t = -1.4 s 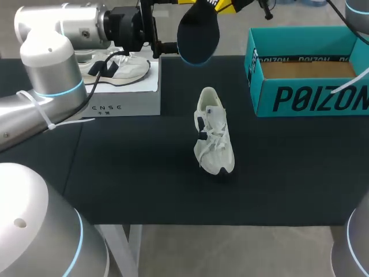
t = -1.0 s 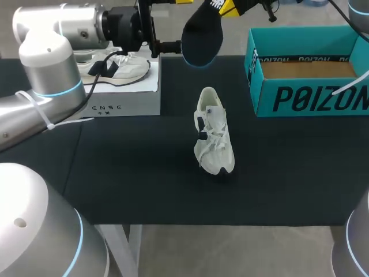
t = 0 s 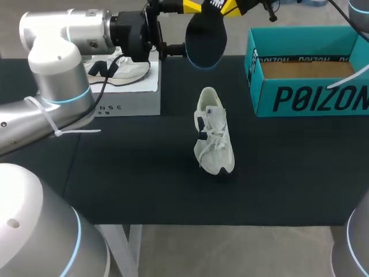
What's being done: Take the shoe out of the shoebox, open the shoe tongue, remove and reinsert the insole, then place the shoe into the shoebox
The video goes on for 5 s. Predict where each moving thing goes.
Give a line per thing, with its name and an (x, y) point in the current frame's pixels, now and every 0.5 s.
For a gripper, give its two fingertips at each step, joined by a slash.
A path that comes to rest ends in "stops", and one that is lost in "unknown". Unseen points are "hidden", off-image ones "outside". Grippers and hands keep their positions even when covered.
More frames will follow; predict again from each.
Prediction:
black and blue insole: (209, 27) (210, 27) (212, 26) (209, 31) (212, 30) (214, 29) (216, 28) (218, 23) (221, 18) (224, 19) (225, 21)
left gripper: (202, 10)/(201, 48) (205, 18)/(203, 41) (208, 26)/(205, 35) (206, 28)/(204, 32) (208, 27)/(206, 31) (211, 25)/(208, 31) (213, 24)/(210, 30) (213, 20)/(213, 27) (214, 21)/(217, 20) (217, 14)/(220, 11) (219, 13)/(222, 10)
right gripper: (220, 15)/(217, 10) (220, 15)/(218, 9) (221, 15)/(219, 8) (239, 15)/(231, 1) (259, 18)/(247, 0) (279, 21)/(263, 0) (299, 24)/(278, 0) (296, 25)/(276, 0) (295, 24)/(274, 0) (293, 25)/(274, 0) (297, 20)/(279, 0)

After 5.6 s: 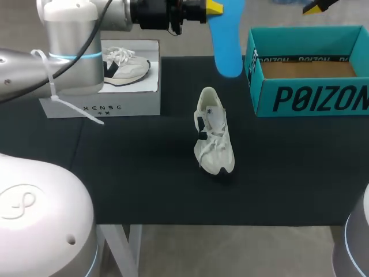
black and blue insole: (227, 23) (234, 26) (237, 20) (237, 21) (237, 25) (238, 21) (246, 17) (242, 18) (240, 18) (241, 17) (238, 13)
left gripper: (220, 12)/(223, 9) (228, 21)/(230, 16) (232, 22)/(232, 15) (232, 22)/(232, 15) (232, 24)/(233, 17) (231, 13)/(233, 8) (239, 12)/(242, 7) (236, 12)/(238, 7) (234, 12)/(236, 7) (235, 10)/(237, 6) (232, 7)/(234, 2)

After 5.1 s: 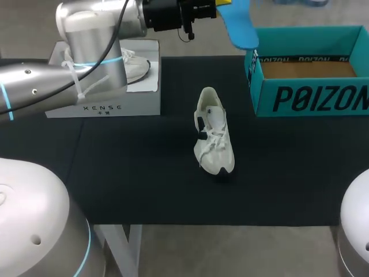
black and blue insole: (236, 13) (232, 16) (234, 18) (230, 15) (227, 8) (222, 1) (216, 0) (223, 3) (227, 1) (232, 0) (238, 0)
left gripper: (230, 6)/(232, 1) (226, 6)/(228, 2) (228, 4)/(230, 1) (225, 4)/(227, 2) (223, 2)/(226, 0) (219, 0)/(220, 0) (214, 0)/(215, 4) (216, 0)/(214, 0) (221, 0)/(218, 0) (225, 0)/(223, 0) (231, 0)/(228, 0)
right gripper: outside outside outside outside outside outside (284, 0)/(280, 0) (278, 1)/(274, 0) (271, 3)/(268, 0) (263, 4)/(261, 0) (250, 4)/(250, 0)

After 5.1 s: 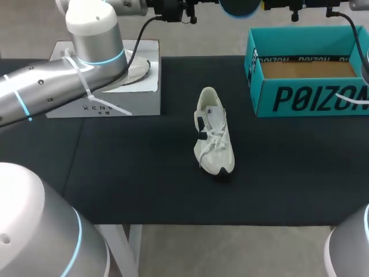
black and blue insole: (239, 0) (236, 0) (236, 0) (244, 0) (260, 0) (272, 0) stops
left gripper: (232, 0)/(229, 0) (230, 0)/(228, 0) (229, 0)/(227, 0) (228, 0)/(227, 4) (220, 0)/(220, 14) (196, 0)/(198, 18) (198, 0)/(199, 32) (192, 0)/(193, 37) (178, 1)/(175, 34) (162, 3)/(154, 34) (147, 5)/(132, 34)
right gripper: (248, 4)/(248, 0) (247, 4)/(247, 0) (247, 1)/(246, 0) (253, 0)/(252, 0) (268, 0)/(268, 0) (280, 0)/(280, 0) (278, 0)/(278, 0) outside outside outside outside

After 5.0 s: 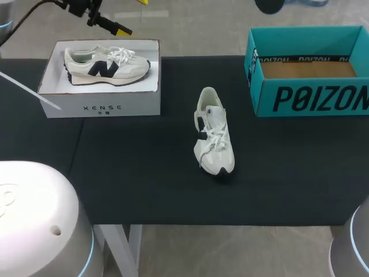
black and blue insole: (269, 0) (270, 0) (267, 0) (266, 0) (265, 0) (239, 2) (219, 16) (214, 28) (211, 43) (207, 59) (206, 72)
right gripper: outside outside outside outside outside (244, 0)/(243, 0) (225, 22)/(224, 21) (219, 36)/(218, 36) (216, 52)/(215, 53) (213, 70)/(211, 72) (211, 83)/(210, 84)

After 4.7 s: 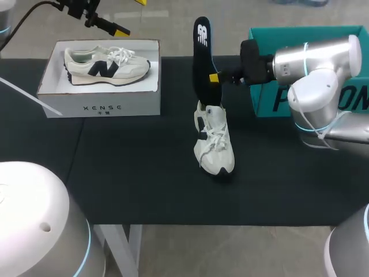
black and blue insole: (206, 66) (206, 76) (207, 86) (209, 94) (213, 96) (212, 95) (212, 95) (212, 95) (212, 95) (211, 98) (209, 110)
right gripper: (211, 77)/(209, 78) (212, 86)/(210, 88) (212, 96)/(211, 99) (213, 104)/(212, 107) (216, 100)/(215, 106) (224, 91)/(223, 97) (226, 85)/(225, 89) (221, 84)/(220, 87) (216, 82)/(215, 85) (215, 85)/(214, 88) (210, 98)/(209, 101)

